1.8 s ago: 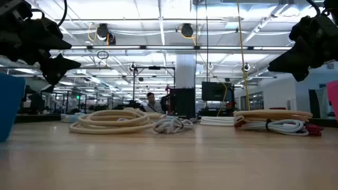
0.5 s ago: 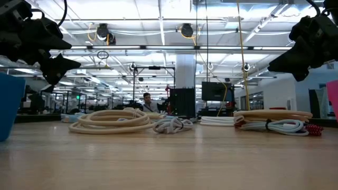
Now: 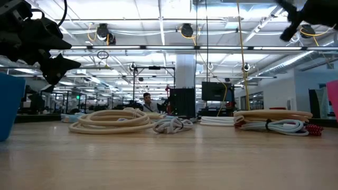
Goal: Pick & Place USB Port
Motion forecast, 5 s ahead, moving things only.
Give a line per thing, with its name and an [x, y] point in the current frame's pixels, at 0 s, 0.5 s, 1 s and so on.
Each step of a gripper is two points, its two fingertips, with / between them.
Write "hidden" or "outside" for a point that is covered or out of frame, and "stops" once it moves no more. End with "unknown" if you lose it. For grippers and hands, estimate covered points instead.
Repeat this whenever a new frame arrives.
green cable bundle: hidden hidden hidden hidden hidden hidden hidden hidden [104, 74] [62, 25] [15, 30]
robot's left gripper: [79, 64]/[69, 46] [79, 64]/[69, 46] [92, 39]/[89, 20] outside [114, 54]/[123, 50] [128, 85]/[137, 84] [118, 113]/[126, 116] [120, 124]/[122, 124] [109, 80]/[109, 80] outside outside

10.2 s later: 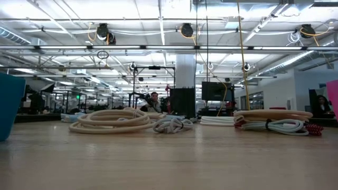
white coiled cable: [219, 121] [219, 121] [219, 121] [219, 121] [219, 121] [219, 121] [219, 121] [221, 121] [213, 67] [208, 18] [203, 13]
robot's left gripper: outside outside [127, 6]/outside [127, 15]/[132, 7] [127, 10]/[131, 2] outside outside outside [124, 2]/outside [150, 15]/[149, 5] [169, 9]/outside
robot's right gripper: outside outside [208, 34]/[210, 35] [224, 76]/[225, 74] [223, 97]/[226, 96] [225, 115]/[227, 113] [228, 127]/[230, 125] [233, 126]/[234, 126] [214, 69]/[215, 70] [209, 14]/[210, 15] [202, 28]/[203, 29]

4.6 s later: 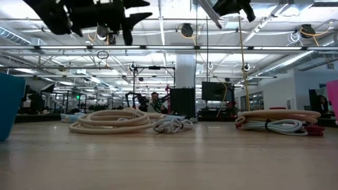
white coiled cable: [208, 9] [202, 14] [195, 18] [189, 23] [188, 23] [185, 21] [136, 5] [46, 1] hidden hidden hidden
robot's left gripper: [152, 9]/outside [169, 9]/outside [178, 16]/outside [176, 6]/outside [179, 13]/outside [183, 12]/[184, 9] outside outside outside outside outside
robot's right gripper: [210, 14]/[211, 16] [199, 30]/[201, 31] [198, 33]/[200, 34] [199, 33]/[200, 34] [198, 32]/[199, 34] [196, 31]/[198, 32] outside outside outside outside outside

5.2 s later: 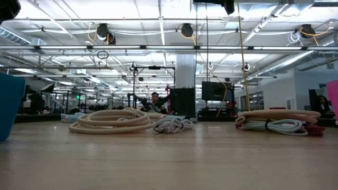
robot's left gripper: outside outside outside/[11, 61] [110, 32]/[118, 10] [139, 27]/[144, 19] [146, 75]/[143, 76] [159, 98]/[157, 100] [157, 107]/[154, 108] [156, 121]/[153, 123] [160, 107]/[159, 108] [156, 116]/[153, 118]
robot's right gripper: outside outside/[192, 0] outside/[191, 11] [182, 7]/[187, 21] [186, 11]/[191, 24] [198, 36]/[205, 45] [199, 29]/[205, 39] [197, 25]/[203, 36] [196, 22]/[202, 34] [197, 20]/[203, 33] [197, 19]/[203, 32]

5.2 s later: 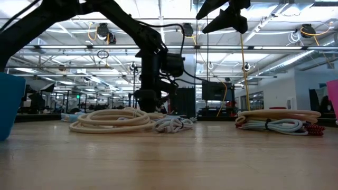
blue-gray cable bundle: [162, 119] [161, 108] [121, 81] [54, 43] [1, 13] hidden hidden hidden hidden hidden hidden
robot's left gripper: [149, 123]/[147, 125] [153, 124]/[153, 124] [161, 53]/[162, 52] outside outside outside outside outside outside outside outside
robot's right gripper: [197, 19]/[203, 32] [196, 19]/[203, 32] [197, 16]/[203, 31] outside/[211, 19] outside/[218, 5] outside outside outside outside/[213, 10] [189, 17]/[194, 27] [160, 13]/[161, 22]

